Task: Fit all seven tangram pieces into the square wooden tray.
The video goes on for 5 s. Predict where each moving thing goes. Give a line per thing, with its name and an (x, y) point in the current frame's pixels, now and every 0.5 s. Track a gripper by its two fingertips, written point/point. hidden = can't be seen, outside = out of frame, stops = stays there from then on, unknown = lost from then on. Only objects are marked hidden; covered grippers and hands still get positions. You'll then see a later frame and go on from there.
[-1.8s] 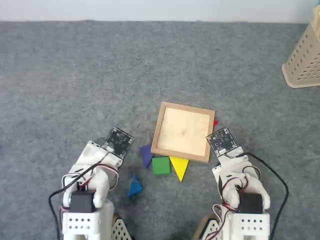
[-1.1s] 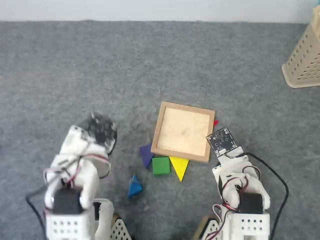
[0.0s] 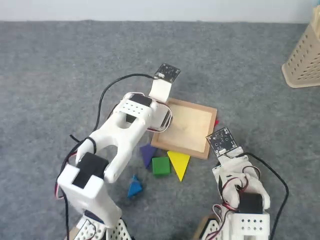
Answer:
square wooden tray: (185, 128) (177, 115) (162, 102) (160, 97) (163, 97) stops
left gripper: (155, 118)/(160, 120) (148, 109)/(153, 111) (134, 103)/(139, 103) (133, 97)/(137, 98) (137, 97)/(144, 98) (147, 115)/(156, 119) (155, 127)/(165, 134) (157, 129)/(168, 136) (157, 130)/(168, 137) stops

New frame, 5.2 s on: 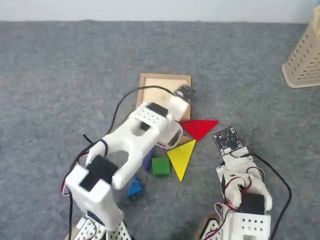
orange parallelogram: hidden (162, 117) (147, 107) hidden (110, 117) (110, 117) (110, 117) (110, 117) hidden hidden (110, 117)
purple triangle: (146, 155) (146, 155) (146, 155) (146, 155) (146, 155) (146, 155) (145, 155) (140, 155) (134, 155) stops
left gripper: (160, 134)/(170, 140) (154, 119)/(163, 125) (139, 109)/(150, 113) (107, 115)/(119, 116) (122, 119)/(133, 121) (153, 132)/(160, 136) (151, 147)/(156, 151) (141, 145)/(146, 148) (129, 142)/(134, 144) (119, 139)/(124, 141) (115, 142)/(120, 144)

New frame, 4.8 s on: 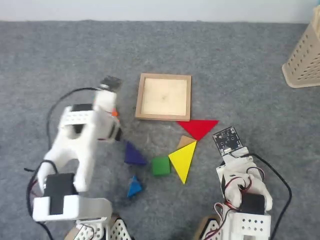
purple triangle: (134, 155) (134, 155) (134, 155) (134, 154) (135, 145) (134, 139) (130, 137) hidden hidden hidden (101, 131)
left gripper: (113, 137)/(118, 139) (119, 150)/(123, 152) (128, 162)/(132, 165) (134, 164)/(138, 167) (129, 151)/(133, 154) (135, 143)/(139, 146) (139, 140)/(142, 143) (137, 151)/(140, 154) (134, 166)/(137, 169) (132, 180)/(135, 183) (134, 190)/(135, 194)

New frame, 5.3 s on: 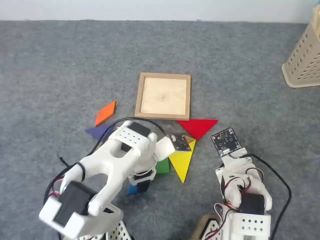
small blue triangle: (133, 187) (130, 184) (129, 181) (131, 178) (133, 176) (131, 169) (117, 147) (115, 143) (106, 140) (104, 139) (103, 138)
left gripper: (141, 187)/(142, 191) (137, 181)/(139, 184) (119, 139)/(122, 142) (122, 154)/(125, 157) (125, 168)/(128, 172) (123, 176)/(126, 179) (106, 156)/(110, 159) (108, 144)/(111, 147) (115, 135)/(118, 138) (108, 128)/(113, 129) (101, 122)/(108, 121)
right gripper: (226, 162)/(222, 164) (226, 162)/(222, 164) (226, 162)/(222, 164) (226, 162)/(222, 164) (226, 162)/(222, 164) (226, 162)/(222, 164) (226, 162)/(222, 164) (226, 162)/(222, 164) (224, 159)/(220, 161) (214, 146)/(209, 148) (203, 132)/(198, 135)

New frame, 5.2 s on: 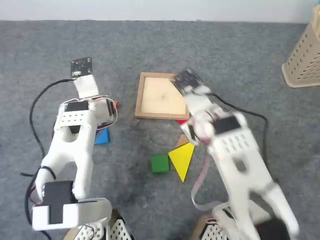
square wooden tray: (163, 96) (163, 96) (162, 96) (151, 110) (146, 128) (148, 132) (150, 136) stops
large red triangle: (198, 127) (198, 127) (198, 127) (198, 127) hidden hidden (197, 129) (197, 129) (197, 129) (201, 128) (210, 127)
large yellow triangle: (182, 158) (182, 158) (182, 158) (182, 158) (182, 158) (184, 163) (186, 167) stops
green square: (161, 164) (161, 164) (161, 164) (161, 164) (161, 164) (161, 167) (162, 170) stops
left gripper: (98, 119)/(106, 118) (98, 119)/(106, 118) (98, 119)/(106, 118) (98, 119)/(106, 118) (94, 119)/(102, 117) stops
right gripper: (199, 127)/(194, 130) (186, 97)/(175, 101) (188, 97)/(182, 99) (178, 104)/(173, 106) (175, 122)/(170, 125) (188, 124)/(181, 127) (200, 126)/(191, 129) (201, 135)/(194, 142) (203, 125)/(199, 136) (207, 123)/(203, 135) (215, 123)/(209, 134)

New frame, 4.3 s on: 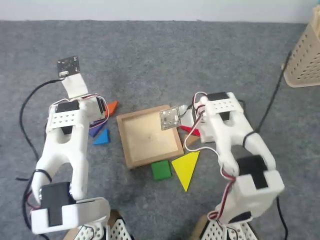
large red triangle: (198, 129) (207, 127) (216, 126) (223, 124) hidden (157, 121) (151, 120) (153, 120) stops
right gripper: (203, 123)/(201, 136) (212, 123)/(207, 134) (220, 122)/(212, 132) (218, 120)/(210, 129) (182, 118)/(176, 128) (160, 117)/(160, 130) (157, 114)/(157, 128) (168, 106)/(161, 118) (175, 103)/(169, 109) (168, 105)/(163, 108) (169, 109)/(164, 112)

